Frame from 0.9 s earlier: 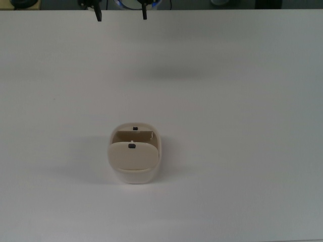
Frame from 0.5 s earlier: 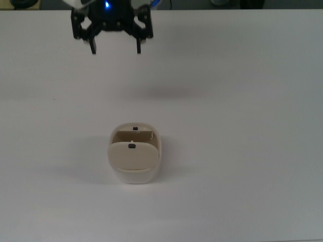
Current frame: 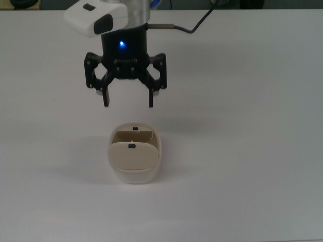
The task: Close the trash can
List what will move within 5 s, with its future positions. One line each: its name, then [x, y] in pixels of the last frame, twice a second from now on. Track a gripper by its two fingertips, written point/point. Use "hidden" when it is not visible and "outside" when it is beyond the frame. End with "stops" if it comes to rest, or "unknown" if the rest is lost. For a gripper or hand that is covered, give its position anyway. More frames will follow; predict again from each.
beige trash can lid: [133, 156] [133, 156] [133, 156] [133, 150] [134, 147] stops
gripper: [108, 104]/[150, 105] [112, 139]/[141, 143] [131, 154]/[134, 155] [128, 147]/[128, 147] [129, 131]/[129, 131] [132, 130]/[132, 130] [132, 130]/[132, 130] [127, 109]/[142, 108] [113, 62]/[148, 61] [110, 52]/[148, 52] [106, 52]/[144, 53]

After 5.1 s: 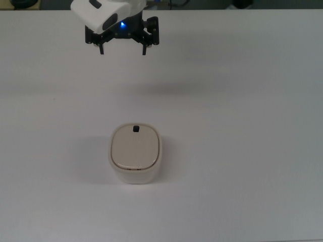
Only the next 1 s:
gripper: [104, 52]/[143, 53] [101, 52]/[139, 53] [106, 58]/[144, 59]

